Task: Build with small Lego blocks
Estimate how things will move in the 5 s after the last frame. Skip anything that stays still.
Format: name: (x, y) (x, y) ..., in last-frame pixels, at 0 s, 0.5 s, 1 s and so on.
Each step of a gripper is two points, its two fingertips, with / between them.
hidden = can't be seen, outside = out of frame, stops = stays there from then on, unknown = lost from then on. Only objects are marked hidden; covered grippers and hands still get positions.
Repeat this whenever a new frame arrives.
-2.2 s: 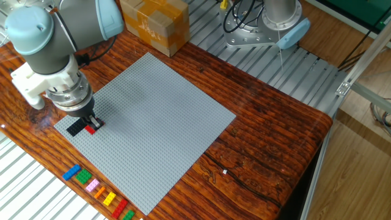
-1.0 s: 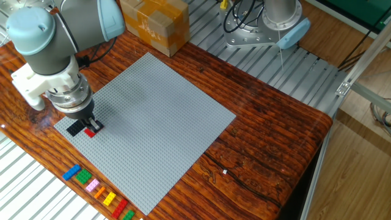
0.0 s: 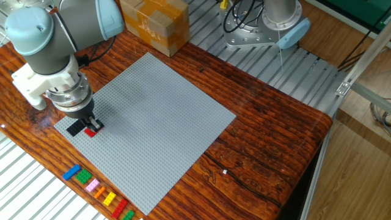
gripper: (94, 127)/(94, 127) (95, 127)/(95, 127) (95, 124)/(95, 124) (94, 123)/(94, 123) (93, 123)/(93, 123) (90, 127)/(90, 127) (89, 133)/(88, 133) (90, 126)/(89, 126) (92, 125)/(91, 125) (94, 126)/(94, 126) (95, 131)/(95, 130)

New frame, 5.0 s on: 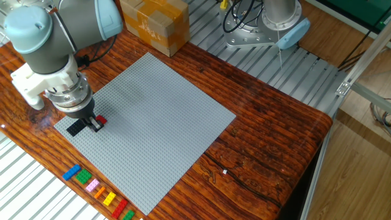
gripper: (95, 131)/(95, 130) (95, 132)/(95, 131) (96, 131)/(95, 131) (95, 129)/(95, 129) (96, 123)/(96, 123) (95, 122)/(94, 122) (93, 123)/(92, 123) (92, 124)/(92, 124) (91, 123)/(91, 123) (92, 123)/(92, 122) (94, 121)/(94, 121)

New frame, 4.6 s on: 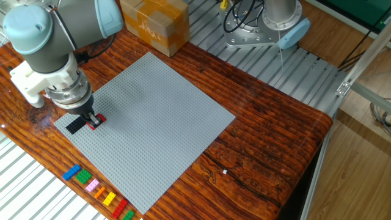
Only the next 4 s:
gripper: (93, 123)/(93, 122) (95, 120)/(95, 120) (94, 122)/(94, 122) (93, 126)/(93, 125) (94, 118)/(94, 117) (93, 117)/(93, 116) (84, 125)/(84, 124) (65, 134)/(64, 134) (56, 142)/(56, 142)

